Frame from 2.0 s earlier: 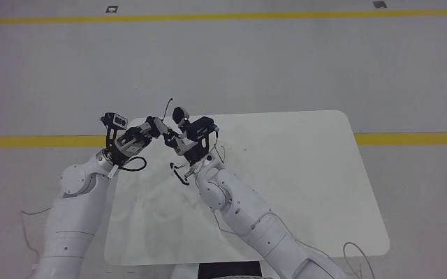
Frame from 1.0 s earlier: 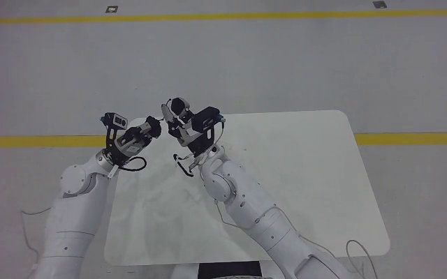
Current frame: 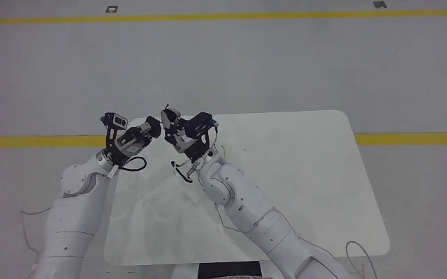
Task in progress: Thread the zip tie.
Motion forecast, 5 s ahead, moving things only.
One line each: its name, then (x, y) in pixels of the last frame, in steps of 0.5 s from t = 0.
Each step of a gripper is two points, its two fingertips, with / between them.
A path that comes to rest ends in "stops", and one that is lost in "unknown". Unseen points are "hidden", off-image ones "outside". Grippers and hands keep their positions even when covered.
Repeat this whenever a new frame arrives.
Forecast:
black zip tie: (163, 117) (164, 118) (166, 114) (166, 113) (152, 107) (150, 106) (148, 107) (149, 109) (151, 112) stops
black zip tie: (158, 121) (158, 122) (159, 121) (159, 121) (149, 118) (148, 118) (148, 121) (150, 124) (152, 127) (155, 129) (155, 130)
robot's left gripper: (158, 122)/(158, 121) (158, 122)/(158, 121) (158, 122)/(158, 121) (158, 122)/(158, 121) (148, 117)/(147, 117) (148, 121)/(147, 121) (148, 124)/(147, 124) (151, 124)/(151, 124) (154, 131)/(154, 131) stops
robot's right gripper: (162, 112)/(162, 111) (163, 113)/(163, 113) (159, 115)/(174, 108) (163, 128)/(203, 107) (165, 128)/(205, 107) (162, 136)/(201, 108) (157, 138)/(194, 107) (157, 138)/(194, 108) (159, 137)/(197, 108) (159, 139)/(196, 109) (161, 135)/(184, 115)

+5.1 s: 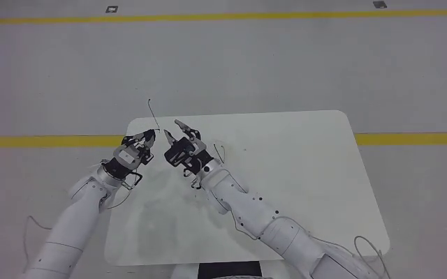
black zip tie: (153, 114) (154, 115) (154, 115) (154, 115) (148, 118) (154, 123) (163, 130) (170, 133) (170, 137) (170, 140) (172, 142)
robot's right gripper: (164, 132)/(179, 118) (162, 135)/(173, 125) (156, 137)/(167, 126) (157, 134)/(164, 127) (161, 130)/(161, 129) (165, 130)/(165, 129) (173, 133)/(173, 132) (181, 135)/(181, 135) (190, 132)/(190, 132) (196, 124)/(226, 107) (210, 116)/(248, 105)

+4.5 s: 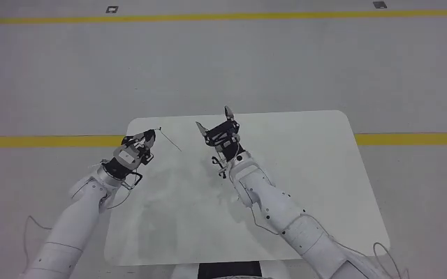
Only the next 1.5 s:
robot's right gripper: (196, 124)/(226, 107) (210, 116)/(248, 105) (228, 106)/(258, 106) (260, 85)/(271, 97)

